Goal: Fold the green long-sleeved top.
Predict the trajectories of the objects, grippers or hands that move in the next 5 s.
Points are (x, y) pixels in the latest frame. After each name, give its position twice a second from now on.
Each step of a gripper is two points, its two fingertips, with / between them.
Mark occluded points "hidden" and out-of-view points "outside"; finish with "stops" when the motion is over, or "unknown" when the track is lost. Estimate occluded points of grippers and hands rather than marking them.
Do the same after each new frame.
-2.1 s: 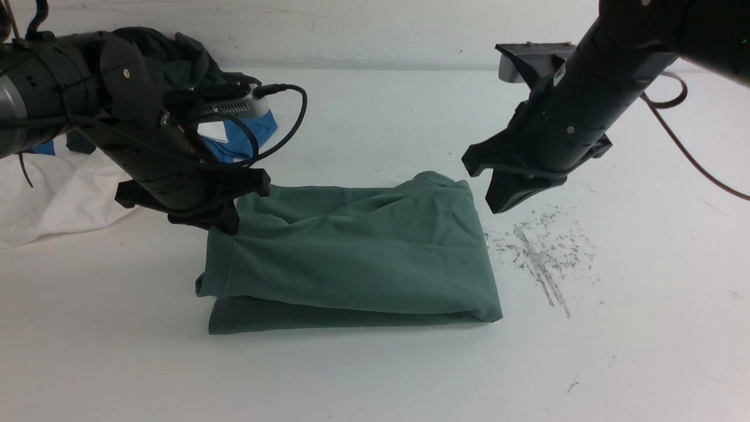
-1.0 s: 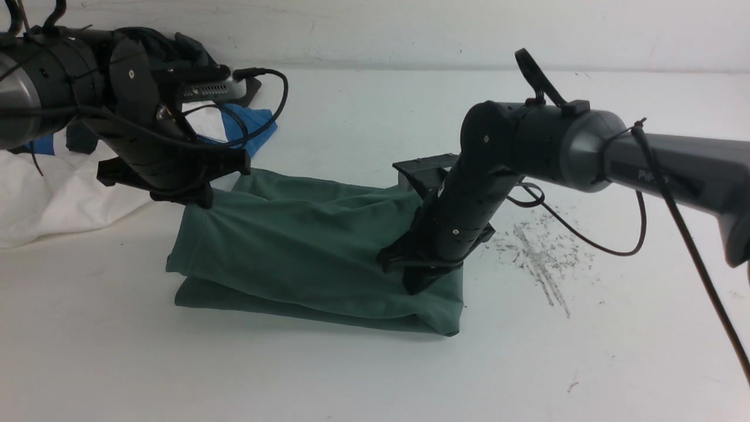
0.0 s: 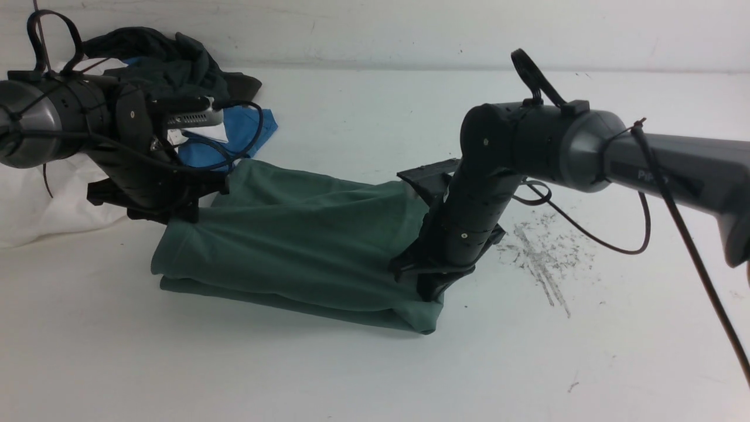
green long-sleeved top: (305, 247) (296, 251) (296, 251) (296, 251) (297, 248) (301, 234) (301, 231) (301, 231) (301, 231) (303, 235) (320, 273)
robot's left gripper: (177, 217)/(197, 215) (142, 221)/(172, 221) (128, 233)/(152, 234) (187, 268)/(187, 268) (194, 278)/(194, 278) (195, 273)/(195, 273) (199, 274)/(199, 274) (198, 263)/(198, 263) (209, 224)/(209, 224) (206, 271)/(206, 271) (217, 311)/(217, 311)
robot's right gripper: (426, 294)/(426, 294) (417, 244)/(417, 244) (368, 179)/(376, 173) (375, 202)/(398, 177) (380, 197)/(380, 196) (381, 148)/(382, 148) (376, 151)/(376, 150) (371, 156)/(399, 137) (407, 156)/(409, 156) (392, 245)/(392, 245) (427, 291)/(427, 291)

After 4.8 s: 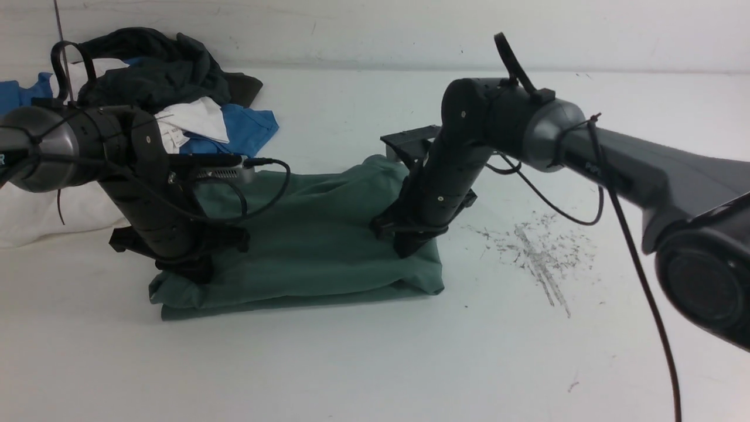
green long-sleeved top: (306, 240) (342, 321) (356, 348) stops
robot's left gripper: (212, 283)/(212, 283) (229, 364)/(229, 364) (208, 311)/(208, 311) (2, 270)/(2, 270) outside outside outside (6, 310)/(6, 310) outside outside outside
robot's right gripper: (403, 259)/(403, 258) (480, 359)/(481, 359) (539, 293)/(539, 293) outside outside outside outside outside outside stops

